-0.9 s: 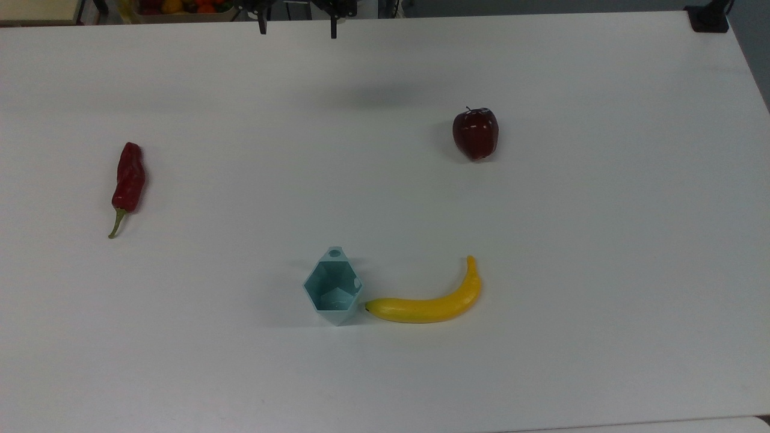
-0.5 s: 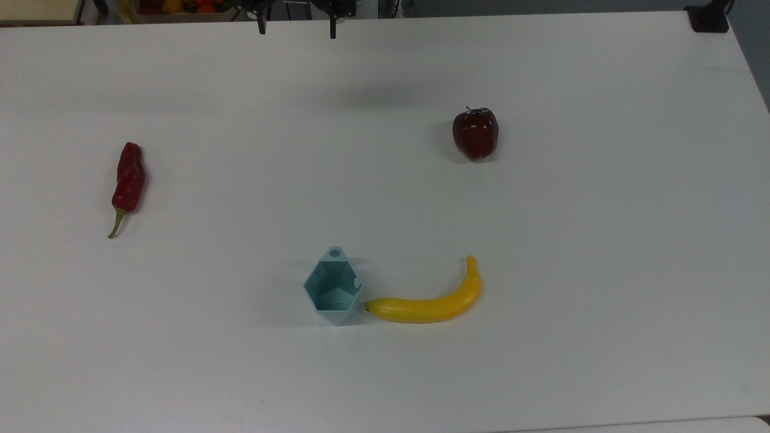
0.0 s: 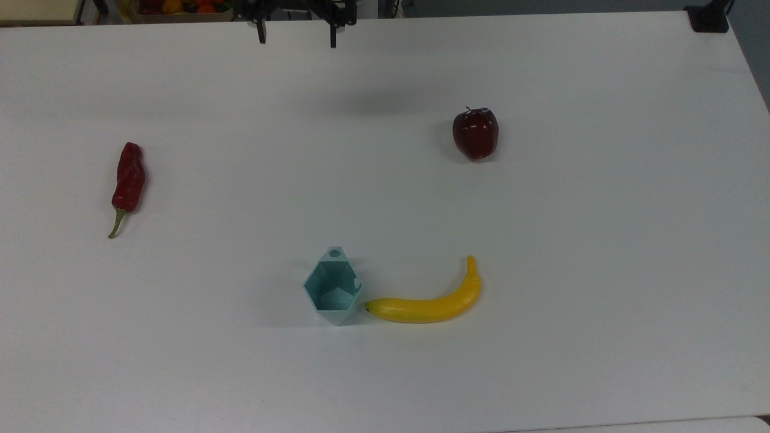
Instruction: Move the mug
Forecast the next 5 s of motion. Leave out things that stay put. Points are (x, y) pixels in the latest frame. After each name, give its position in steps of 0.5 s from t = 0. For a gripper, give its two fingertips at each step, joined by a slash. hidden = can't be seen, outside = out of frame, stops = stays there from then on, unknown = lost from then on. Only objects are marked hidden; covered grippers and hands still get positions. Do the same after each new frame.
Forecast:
teal hexagonal mug: (333, 287) (333, 287) (333, 287) (333, 287) (333, 287) (333, 287) (333, 287) (333, 287) (332, 291) (329, 292) (325, 240)
gripper: (265, 41)/(329, 44) (270, 89)/(333, 91) (276, 157)/(338, 157) (299, 216)/(358, 216) (308, 247)/(364, 246) (315, 260)/(361, 259) (323, 263)/(353, 263) (327, 266)/(350, 267) (329, 269)/(345, 270) (326, 271)/(341, 271) (320, 221)/(335, 221)

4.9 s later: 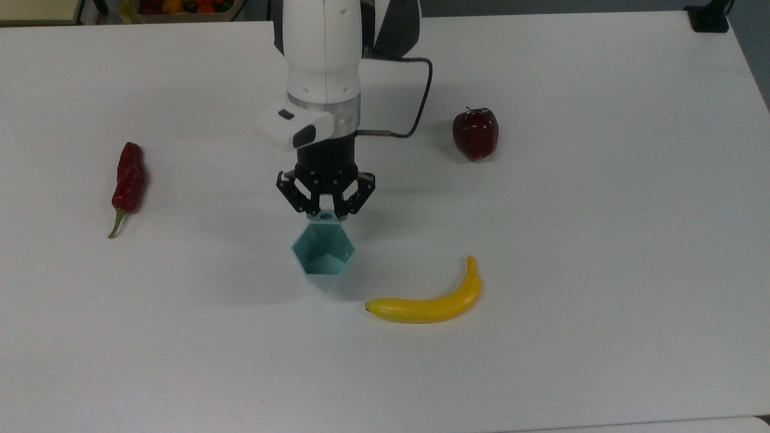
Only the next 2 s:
teal hexagonal mug: (324, 251) (333, 174) (334, 150) (332, 146) (330, 144)
gripper: (320, 234)/(335, 235) (327, 154)/(340, 155) (328, 132)/(341, 132) (317, 114)/(348, 115) (304, 66)/(361, 70)

